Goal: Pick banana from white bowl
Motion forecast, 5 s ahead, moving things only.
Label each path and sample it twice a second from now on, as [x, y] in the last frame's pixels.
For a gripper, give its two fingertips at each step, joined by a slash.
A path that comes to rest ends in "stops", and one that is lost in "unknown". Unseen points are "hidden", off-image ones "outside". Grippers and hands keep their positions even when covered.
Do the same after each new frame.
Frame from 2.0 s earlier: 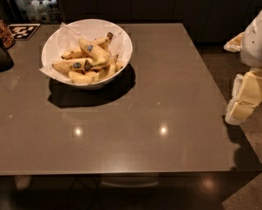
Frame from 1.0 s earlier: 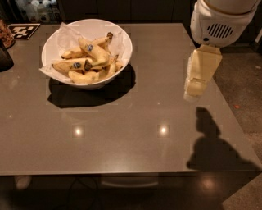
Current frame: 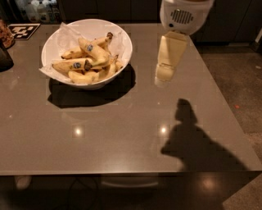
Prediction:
robot gripper: [161, 85]/[171, 22] [144, 76]/[155, 17] [127, 67]/[140, 11] [112, 60]/[126, 8] [101, 59]/[117, 8] [92, 65]/[112, 16] [85, 68]/[108, 19] [80, 67]/[104, 21] [79, 65]/[99, 27] [79, 62]/[98, 29] [82, 58]/[98, 34]

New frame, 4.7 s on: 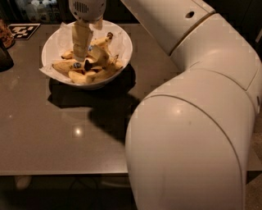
robot gripper: [79, 61]/[98, 29] [83, 57]/[98, 36] [86, 55]/[98, 40] [88, 57]/[99, 41] [89, 57]/[100, 43] [90, 59]/[101, 45] [91, 62]/[103, 46] [93, 61]/[103, 47] [92, 60]/[101, 48] [92, 58]/[99, 48] [91, 55]/[97, 46]

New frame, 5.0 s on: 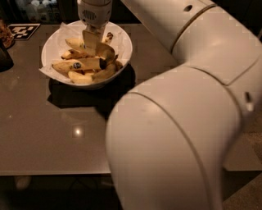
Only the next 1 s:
yellow banana with blue sticker: [94, 49] [95, 50] [99, 55]
robot gripper: [91, 55]/[97, 46] [93, 57]/[99, 46] [97, 62]/[103, 50]

